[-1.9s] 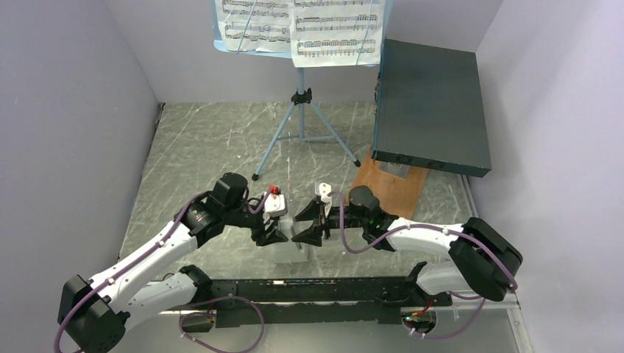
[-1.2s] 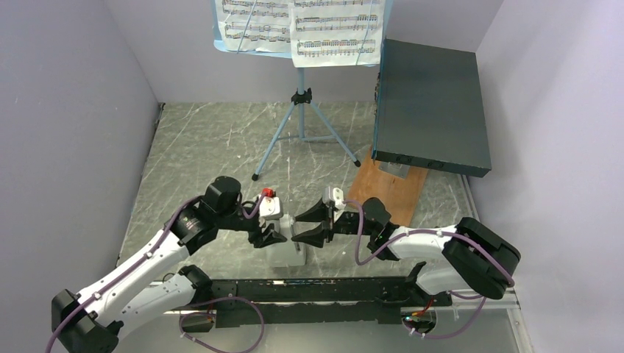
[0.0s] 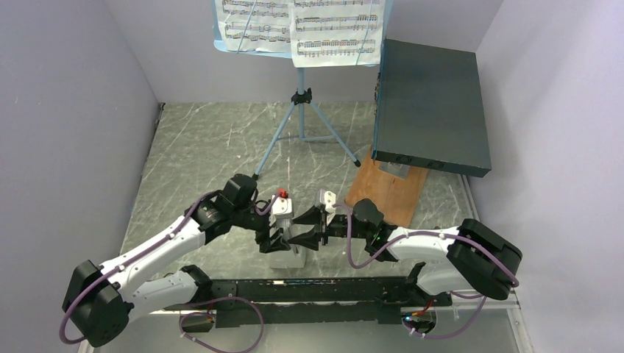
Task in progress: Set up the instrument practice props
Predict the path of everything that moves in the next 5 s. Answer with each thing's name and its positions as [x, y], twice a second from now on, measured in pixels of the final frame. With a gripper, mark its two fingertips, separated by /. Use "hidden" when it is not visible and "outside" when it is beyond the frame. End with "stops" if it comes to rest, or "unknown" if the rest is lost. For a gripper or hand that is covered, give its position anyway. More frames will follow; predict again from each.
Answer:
clear plastic metronome cover: [295, 243] [294, 244] [294, 244] [295, 244] [296, 245] [305, 242] [323, 237] [347, 242] stops
robot's right gripper: [289, 238]/[291, 223] [292, 246]/[295, 221] [291, 250]/[294, 223] [288, 241]/[288, 229] [290, 241]/[291, 226] [297, 234]/[299, 217] [304, 214]/[313, 202] [333, 236]/[347, 229] [338, 240]/[355, 231] [311, 239]/[323, 220] [297, 257]/[296, 238]

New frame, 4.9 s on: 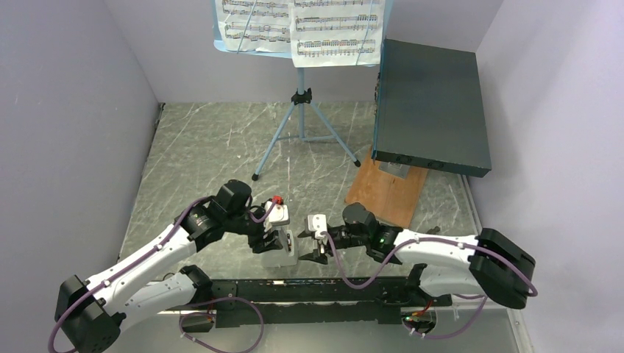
robot's right gripper: [299, 257]/[298, 238] [290, 248]/[290, 236] [287, 246]/[287, 240] [286, 244]/[286, 240] [285, 239]/[285, 236] [283, 233]/[283, 232] [286, 236]/[286, 229] [288, 239]/[288, 234] [284, 236]/[284, 233] stops

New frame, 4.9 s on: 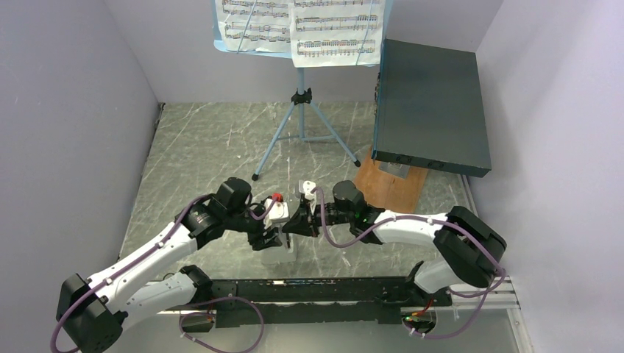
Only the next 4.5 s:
white metronome: [278, 244] [278, 244] [272, 233] [264, 216] [263, 214] stops
robot's left gripper: [280, 225]/[282, 243] [280, 225]/[282, 244] [276, 219]/[280, 237] [260, 195]/[269, 210] [260, 192]/[269, 206] [252, 182]/[268, 207] [214, 175]/[242, 192] [193, 159]/[225, 166] [149, 137]/[190, 147] [130, 134]/[175, 145]
robot's right gripper: [282, 231]/[282, 229] [299, 258]/[292, 241] [308, 243]/[307, 223] [305, 234]/[308, 215] [293, 228]/[299, 208] [286, 223]/[295, 199] [284, 211]/[295, 190] [311, 182]/[331, 152] [399, 120]/[438, 101] [461, 101]/[501, 102]

